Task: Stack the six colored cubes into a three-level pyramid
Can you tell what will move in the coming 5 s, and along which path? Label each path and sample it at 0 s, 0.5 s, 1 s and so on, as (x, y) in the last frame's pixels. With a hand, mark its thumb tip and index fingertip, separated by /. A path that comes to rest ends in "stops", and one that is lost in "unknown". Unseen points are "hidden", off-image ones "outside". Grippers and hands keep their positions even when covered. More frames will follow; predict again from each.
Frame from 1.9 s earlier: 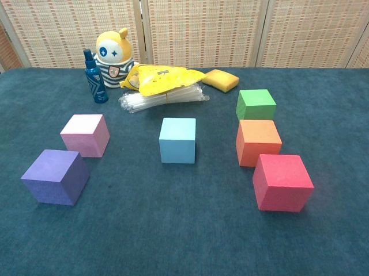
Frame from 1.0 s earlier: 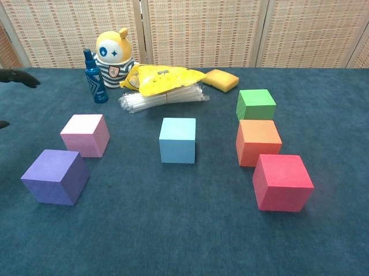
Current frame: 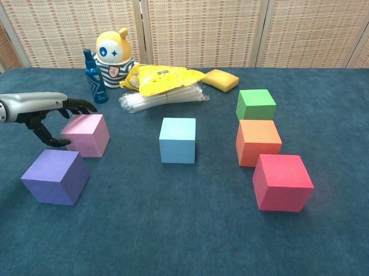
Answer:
pink cube: (85, 136) (115, 137) (135, 137) (142, 138) (145, 138) stops
left hand: (70, 142)/(96, 110) (103, 142)/(125, 114) (125, 141)/(145, 116) (134, 142)/(152, 116) (137, 142)/(155, 116) (138, 143)/(156, 117) (139, 144)/(157, 118) (139, 145)/(157, 118) (139, 145)/(157, 119) (133, 150)/(156, 117) (96, 121)/(120, 83)

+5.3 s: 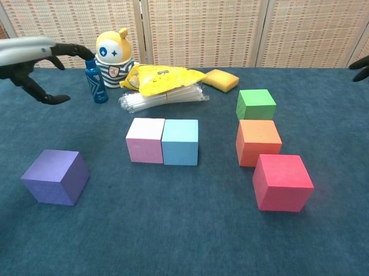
orange cube: (258, 143) (258, 143) (257, 143) (247, 140) (226, 141) (217, 142) (217, 141) (214, 142) (210, 143) stops
left hand: (69, 98)/(93, 58) (26, 92)/(53, 51) (16, 93)/(45, 50) (12, 92)/(40, 48) (7, 92)/(35, 47) (4, 94)/(33, 48) (4, 95)/(32, 49) stops
right hand: (368, 112)/(350, 67) (292, 147)/(265, 103) (274, 151)/(257, 117) (261, 149)/(250, 117) (238, 149)/(230, 118) (228, 150)/(221, 119) (228, 150)/(221, 118) (224, 151)/(217, 120) (221, 152)/(214, 120) stops

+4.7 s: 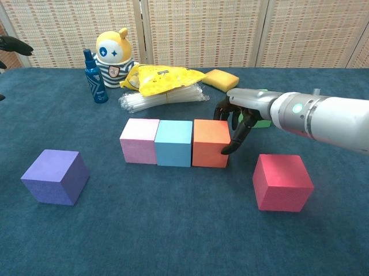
purple cube: (56, 177) (56, 177) (56, 177) (56, 177) (56, 177) (56, 177) (60, 167) (79, 119) (124, 98) (146, 113) (149, 113)
left hand: (4, 97)/(32, 50) (4, 98)/(32, 51) (7, 101)/(36, 54) (17, 104)/(47, 59) (6, 139)/(43, 97) (13, 173)/(54, 129) (36, 177)/(75, 135) (60, 127)/(89, 89) (110, 102)/(133, 70) (134, 115)/(158, 87) (138, 116)/(162, 88)
right hand: (222, 152)/(215, 120) (219, 153)/(211, 119) (222, 153)/(207, 104) (241, 137)/(223, 82) outside outside outside outside outside outside outside

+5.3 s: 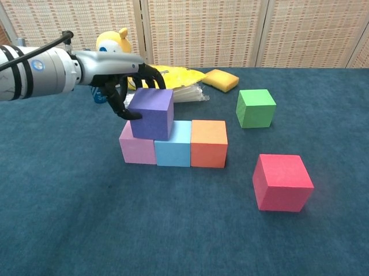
purple cube: (151, 114) (155, 115) (155, 116) (155, 116) stops
left hand: (141, 116)/(164, 89) (145, 118)/(168, 90) (145, 119)/(169, 91) (145, 121)/(170, 92) (145, 123)/(172, 92) (149, 120)/(172, 90) (150, 121)/(172, 91) (149, 123)/(173, 91) (144, 126)/(174, 86) (125, 106)/(152, 62) (48, 90)/(71, 51)

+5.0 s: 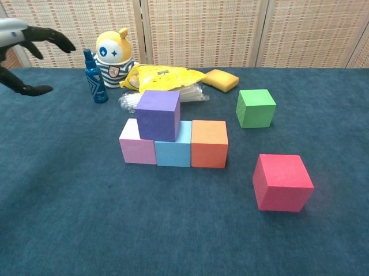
green cube: (255, 108) (255, 108) (255, 108) (255, 108) (254, 104) (252, 98) (248, 92) (219, 105) (209, 110) (205, 113) (201, 116)
left hand: (52, 89)/(74, 49) (0, 103)/(22, 66) (0, 110)/(6, 72) (0, 114)/(4, 76) outside outside outside outside outside outside outside
right hand: outside (336, 103)/(307, 61) (292, 103)/(272, 62) (273, 116)/(256, 82) (263, 116)/(252, 83) (258, 111)/(253, 76) (253, 106)/(249, 67) (223, 119)/(221, 80) (212, 124)/(209, 84) (208, 127)/(205, 87) (205, 130)/(202, 90)

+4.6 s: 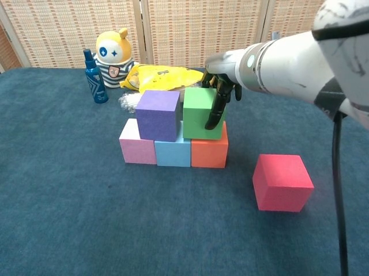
green cube: (204, 113) (201, 116) (198, 117) stops
right hand: (207, 128)/(204, 87) (204, 131)/(201, 90) (202, 133)/(199, 91) (201, 132)/(198, 91) (200, 133)/(197, 92) (203, 135)/(195, 91) (205, 135)/(194, 85) (255, 116)/(237, 60) (290, 144)/(262, 85) (309, 193)/(273, 136) (300, 196)/(275, 150)

